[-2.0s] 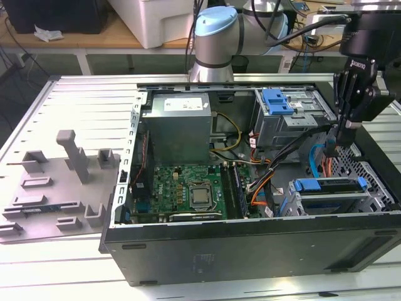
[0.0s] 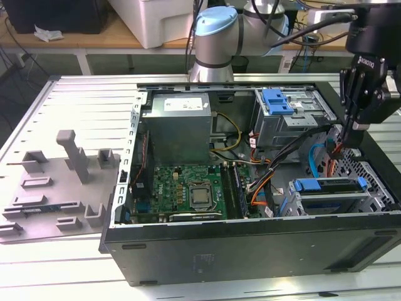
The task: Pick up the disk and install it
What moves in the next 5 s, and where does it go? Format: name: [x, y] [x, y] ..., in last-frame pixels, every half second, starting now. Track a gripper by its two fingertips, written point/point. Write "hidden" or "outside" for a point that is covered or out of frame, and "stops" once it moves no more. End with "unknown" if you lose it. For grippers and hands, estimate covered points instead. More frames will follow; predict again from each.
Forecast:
black SATA power connector: [347, 145] [347, 147] [348, 149] [348, 150] [349, 151] [350, 152] [351, 155] [353, 157] stops
gripper: [350, 136]/[352, 138] [352, 139]/[354, 141] [350, 141]/[352, 143] [351, 143]/[353, 146] [351, 144]/[353, 146] [352, 144]/[354, 147] [353, 147]/[355, 150] [354, 149]/[356, 152] stops

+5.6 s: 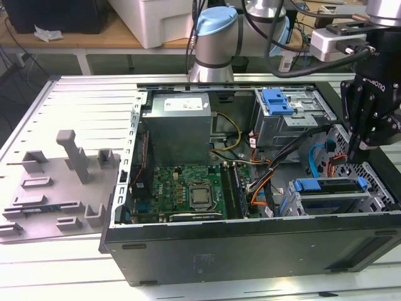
black SATA power connector: [353, 159] [352, 161] [352, 162] [351, 163] [350, 164] [349, 166] [348, 167] [347, 169] stops
gripper: [356, 152]/[358, 155] [356, 154]/[358, 157] [354, 155]/[357, 158] [353, 156]/[356, 159] [352, 158]/[355, 161] [351, 160]/[353, 163] [350, 161]/[352, 164] [349, 163]/[351, 166] stops

